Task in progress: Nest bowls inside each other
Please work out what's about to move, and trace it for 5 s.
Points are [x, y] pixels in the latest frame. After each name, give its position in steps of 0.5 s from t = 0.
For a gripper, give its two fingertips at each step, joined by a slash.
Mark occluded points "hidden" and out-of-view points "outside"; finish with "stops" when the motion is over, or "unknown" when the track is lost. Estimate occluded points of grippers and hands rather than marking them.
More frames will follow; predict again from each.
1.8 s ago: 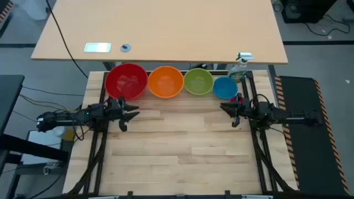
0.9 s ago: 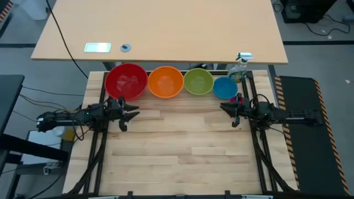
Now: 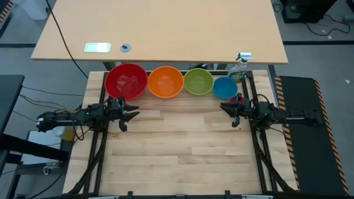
robot's left gripper: [139, 108]/[139, 113] [139, 108]/[139, 113] [139, 108]/[139, 112] [134, 101]/[134, 106] [133, 101]/[133, 105] [136, 96]/[138, 101] [135, 92]/[138, 99] [132, 88]/[137, 94] [132, 88]/[137, 94] [133, 88]/[137, 95] [131, 85]/[135, 92]
robot's right gripper: [220, 106]/[220, 104] [220, 106]/[220, 104] [220, 106]/[220, 104] [227, 99]/[227, 98] [208, 92]/[208, 90] [181, 96]/[181, 94] [174, 100]/[173, 92] [175, 96]/[173, 91] [175, 98]/[174, 95] [175, 108]/[175, 108] [174, 111]/[174, 111]

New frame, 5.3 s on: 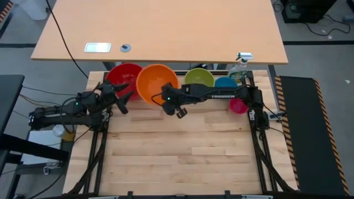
red bowl: [126, 81] [126, 82] [126, 82] [129, 81] [132, 81] [134, 81] stops
orange bowl: [157, 84] [138, 76] [131, 69] [133, 73] [136, 78] [137, 81] stops
robot's left gripper: [129, 84]/[133, 91] [122, 85]/[126, 92] [124, 88]/[127, 95] stops
robot's right gripper: [166, 103]/[166, 102] [144, 95]/[144, 94] [135, 89]/[135, 88] [137, 94]/[137, 94] [141, 96]/[141, 95] [143, 98]/[143, 95] [142, 98]/[141, 93] [145, 89]/[145, 83] [173, 87]/[174, 82] [188, 90]/[189, 85] [193, 92]/[194, 89]

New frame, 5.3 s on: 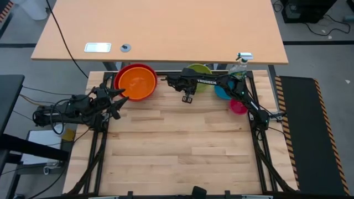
green bowl: [197, 77] [173, 67] [152, 64] [142, 73] [141, 77] [141, 85] [143, 86] stops
robot's right gripper: [193, 91]/[193, 91] [172, 79]/[172, 78] [152, 82]/[152, 82] [147, 90]/[147, 90] [149, 89]/[149, 88] [150, 93]/[149, 89] [148, 97]/[147, 93] [147, 93]/[146, 88] [167, 94]/[167, 90] [201, 97]/[202, 93] [217, 100]/[220, 94]

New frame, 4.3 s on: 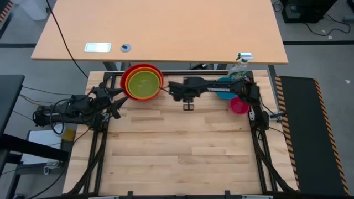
blue bowl: [226, 88] [226, 88] [226, 88] [204, 82] [174, 75] [153, 76] [143, 82] [144, 86] stops
robot's right gripper: [187, 97]/[187, 93] [213, 98]/[216, 92] [218, 100]/[221, 95] [202, 96]/[202, 95] [174, 85]/[174, 85] [152, 88]/[152, 87] [145, 93]/[145, 93] [145, 92]/[145, 87] [155, 95]/[155, 91] [180, 100]/[180, 96] [216, 108]/[218, 102]

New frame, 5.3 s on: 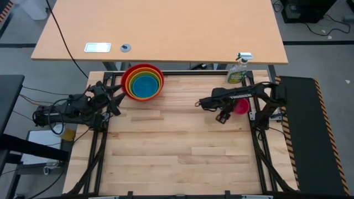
small pink bowl: [240, 106] [239, 106] [224, 96] [191, 88] [155, 81] [145, 83] [147, 86] stops
robot's left gripper: [122, 86]/[126, 92] [121, 85]/[126, 91] [122, 85]/[126, 91] [122, 85]/[126, 91] [123, 85]/[127, 92] [124, 87]/[128, 93] [125, 88]/[129, 94] [125, 89]/[129, 95] [131, 92]/[134, 98] [133, 95]/[136, 100] [139, 107]/[139, 114]
robot's right gripper: [230, 115]/[234, 108] [238, 117]/[240, 113] [232, 109]/[232, 108] [181, 90]/[181, 90] [154, 88]/[154, 88] [150, 89]/[150, 87] [149, 92]/[148, 87] [152, 91]/[152, 86] [168, 95]/[168, 92] [192, 98]/[193, 96] [209, 100]/[209, 97]

